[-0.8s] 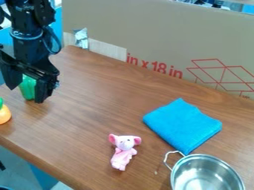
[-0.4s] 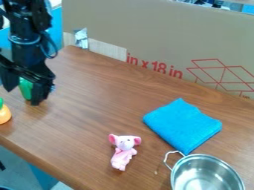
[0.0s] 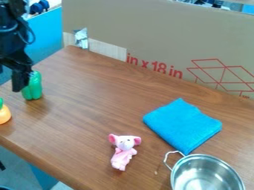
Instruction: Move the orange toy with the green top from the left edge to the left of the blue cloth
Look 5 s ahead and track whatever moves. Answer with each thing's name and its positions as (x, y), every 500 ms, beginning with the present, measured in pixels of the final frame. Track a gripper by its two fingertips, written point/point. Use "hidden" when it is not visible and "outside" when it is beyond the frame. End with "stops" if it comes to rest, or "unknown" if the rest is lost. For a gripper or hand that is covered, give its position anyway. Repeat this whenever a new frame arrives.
orange toy with green top: (1, 111) (1, 111) (1, 111) (1, 110) (4, 106) (17, 99) (67, 85) (101, 86) (117, 99) (119, 99) (120, 99)
black robot gripper: (0, 79)/(16, 91) (0, 86)/(8, 100) (0, 93)/(4, 107) (0, 102)/(1, 111) (0, 99)/(4, 106) (10, 92)/(17, 99) (61, 79)/(68, 86) (96, 80)/(103, 87) (113, 94)/(119, 102) (115, 89)/(124, 100) (118, 84)/(129, 99)

